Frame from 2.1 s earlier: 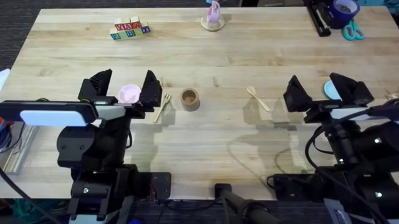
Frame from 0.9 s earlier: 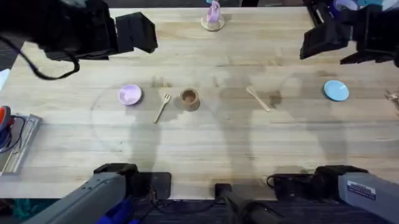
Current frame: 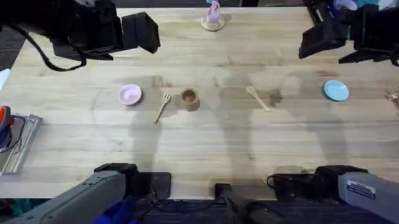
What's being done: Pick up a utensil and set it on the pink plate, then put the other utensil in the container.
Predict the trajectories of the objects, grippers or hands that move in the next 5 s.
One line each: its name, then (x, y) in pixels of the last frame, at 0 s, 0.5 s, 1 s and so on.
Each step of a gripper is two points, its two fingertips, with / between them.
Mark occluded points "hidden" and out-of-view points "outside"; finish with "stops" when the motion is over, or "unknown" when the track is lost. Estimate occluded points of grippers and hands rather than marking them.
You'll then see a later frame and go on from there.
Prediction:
robot's left gripper: (112, 56)/(149, 48) (117, 66)/(152, 60) (135, 97)/(164, 93) (138, 104)/(166, 100) (143, 107)/(170, 105) (143, 108)/(169, 108) (143, 111)/(169, 110) (142, 112)/(169, 113) (143, 112)/(167, 114) (153, 114)/(159, 114) (156, 114)/(156, 114)

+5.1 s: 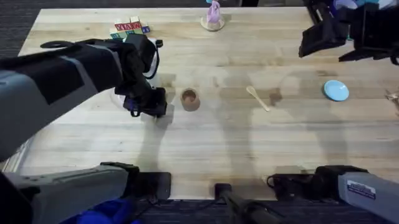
wooden fork: (158, 108) (156, 105) (150, 96) (137, 92) (126, 89) (128, 90) (130, 93) (131, 95) stops
robot's left gripper: (156, 114)/(156, 114) (153, 113)/(153, 113) (149, 102)/(149, 102) (130, 98)/(130, 98) (125, 97)/(125, 97) (126, 94)/(126, 94) (128, 100)/(128, 100) (130, 102)/(130, 102) (123, 102)/(136, 102) (115, 102)/(144, 102) (103, 85)/(136, 85)

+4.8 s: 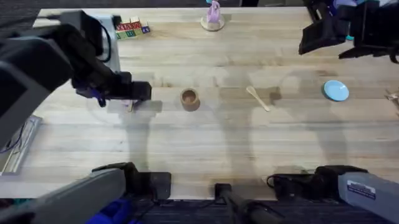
wooden spoon: (257, 98) (257, 98) (257, 98) (257, 98) (257, 98) (257, 98) (257, 96) (257, 96) (260, 85) (263, 68) (269, 53)
robot's left gripper: (111, 97)/(141, 98) (97, 76)/(132, 76) (98, 69)/(133, 69) (98, 69)/(133, 69) (98, 69)/(133, 69) (98, 69)/(133, 69) (98, 69)/(133, 69) (99, 74)/(134, 73) (98, 76)/(133, 76) (116, 61)/(144, 81) (132, 59)/(149, 80)
robot's right gripper: (303, 49)/(340, 53) (300, 39)/(335, 43) (269, 50)/(299, 47) (248, 92)/(273, 83) (244, 100)/(267, 92) (249, 97)/(265, 92) (255, 94)/(258, 92) (256, 92)/(257, 92) (256, 92)/(256, 92) (260, 62)/(260, 62) (265, 47)/(265, 47)

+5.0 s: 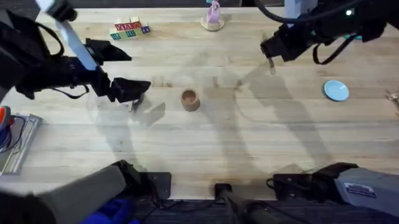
wooden spoon: (269, 53) (265, 39) (257, 14) (240, 25) (222, 37) (204, 49) (200, 59) (196, 69) (193, 78) (195, 86) (196, 93)
robot's left gripper: (132, 59)/(149, 80) (142, 62)/(154, 82) (144, 68)/(154, 89) (148, 73)/(155, 98) (153, 75)/(159, 101) (156, 78)/(161, 103) stops
robot's right gripper: (265, 47)/(265, 47) (263, 33)/(263, 33) (257, 1)/(257, 1) (235, 12)/(236, 12) (220, 30)/(221, 30) (204, 45)/(205, 45) (198, 47)/(198, 47) (194, 60)/(194, 60) (191, 71)/(191, 71) (194, 80)/(194, 80) (196, 89)/(196, 89)

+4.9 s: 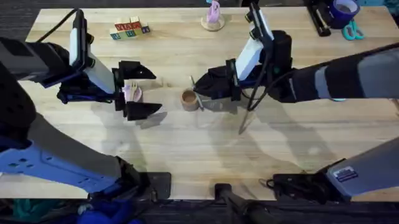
wooden spoon: (196, 93) (196, 92) (195, 84) (192, 70) (191, 63) (190, 69) (188, 77) (186, 85) (186, 89) stops
robot's right gripper: (195, 87)/(195, 87) (196, 89)/(196, 89) (195, 81)/(195, 81) (193, 65)/(193, 65) (193, 59)/(193, 59) (187, 70)/(187, 70) (183, 80)/(183, 80) (184, 84)/(184, 84) (186, 89)/(186, 89) (187, 91)/(187, 87) (187, 103)/(187, 76)

